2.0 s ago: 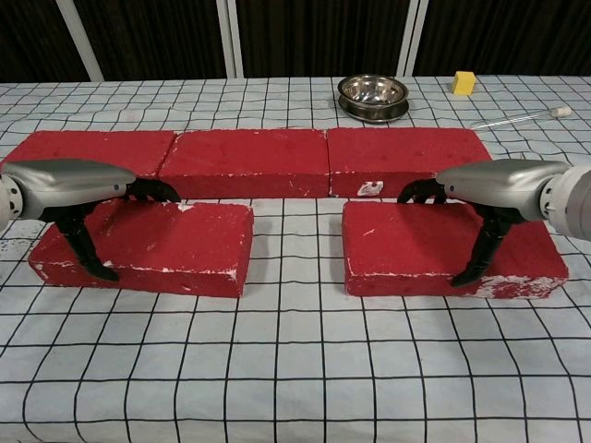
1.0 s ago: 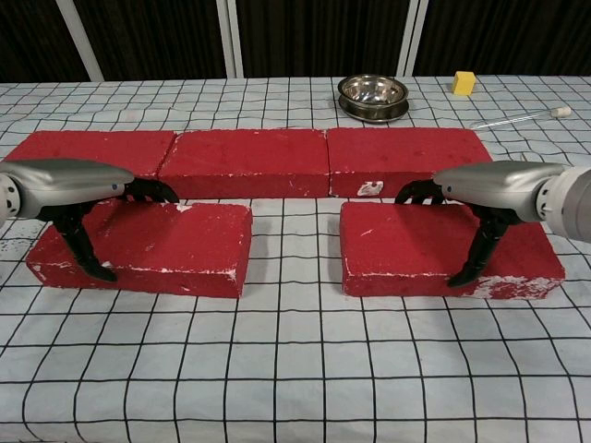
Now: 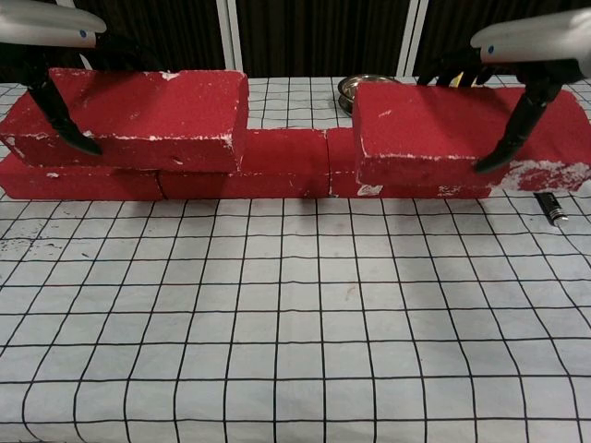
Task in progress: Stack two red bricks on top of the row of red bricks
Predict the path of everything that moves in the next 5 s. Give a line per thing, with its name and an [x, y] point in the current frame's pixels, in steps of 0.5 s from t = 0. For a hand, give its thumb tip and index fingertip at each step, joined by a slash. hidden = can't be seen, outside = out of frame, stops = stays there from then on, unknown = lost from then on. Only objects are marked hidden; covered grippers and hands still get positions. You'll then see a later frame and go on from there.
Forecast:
red brick: [129, 120] [122, 85] [144, 102] [147, 116] [146, 122] [135, 126] [146, 126] [156, 129] [161, 133] stops
red brick with white patch: [471, 137] [447, 95] [404, 113] [382, 126] [359, 130] [344, 134] [330, 132] [332, 127] [336, 129] [338, 133] [339, 135]
left robot hand: [100, 152]/[164, 72] [100, 113]/[151, 41] [124, 126]/[166, 63] [126, 139]/[169, 78] [125, 144]/[170, 84] [115, 146]/[161, 87] [125, 146]/[170, 88] [137, 150]/[183, 93] [142, 152]/[187, 97] stops
right robot hand: [476, 169]/[420, 84] [448, 118]/[398, 48] [404, 129]/[368, 73] [381, 142]/[341, 90] [358, 146]/[321, 93] [343, 150]/[307, 98] [329, 150]/[295, 96] [331, 145]/[297, 91] [335, 147]/[301, 94] [336, 151]/[303, 98] [336, 152]/[303, 98]

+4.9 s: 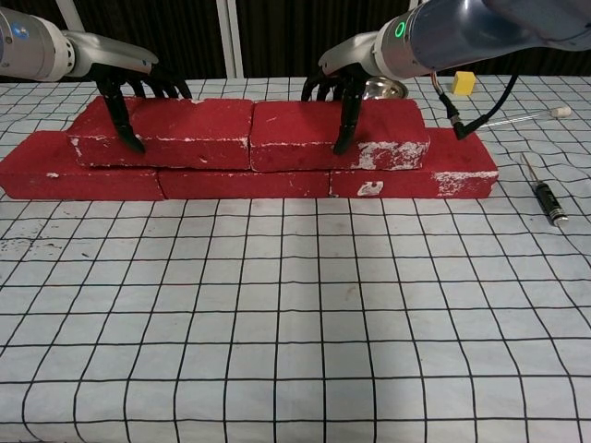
left robot hand: [143, 151]/[190, 98] [146, 151]/[192, 97] [145, 151]/[192, 97] [143, 151]/[190, 97] [144, 151]/[190, 97] [146, 152]/[193, 97] [148, 153]/[195, 99] [148, 154]/[196, 101] [147, 155]/[196, 101] [142, 152]/[191, 96] [124, 134]/[172, 77]
right robot hand: [336, 152]/[304, 100] [337, 151]/[302, 92] [338, 152]/[303, 93] [334, 151]/[299, 92] [331, 143]/[295, 80] [339, 119]/[307, 51] [347, 104]/[318, 32] [354, 105]/[326, 34] [358, 109]/[330, 39] [361, 111]/[333, 42] [363, 112]/[336, 42]

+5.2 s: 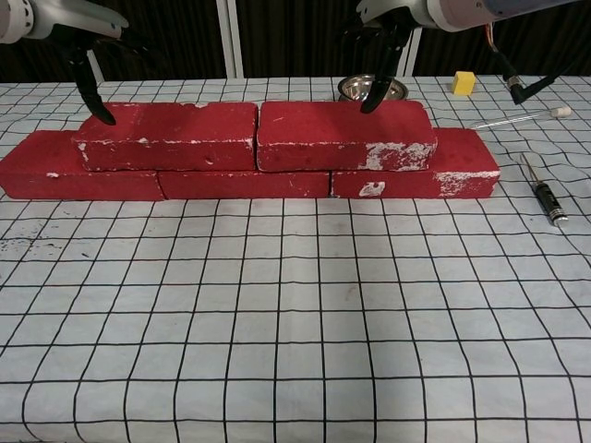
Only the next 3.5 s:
left robot hand: [114, 123]/[161, 66] [6, 140]/[72, 82] [1, 176]/[59, 117] [20, 183]/[80, 125] [28, 183]/[89, 122] [34, 182]/[93, 121] [16, 174]/[79, 113] outside
right robot hand: [364, 112]/[337, 42] [369, 113]/[343, 44] [377, 111]/[349, 41] [383, 110]/[353, 40] [384, 111]/[356, 40] [387, 112]/[360, 42] [388, 110]/[364, 42] [458, 74]/[443, 5]

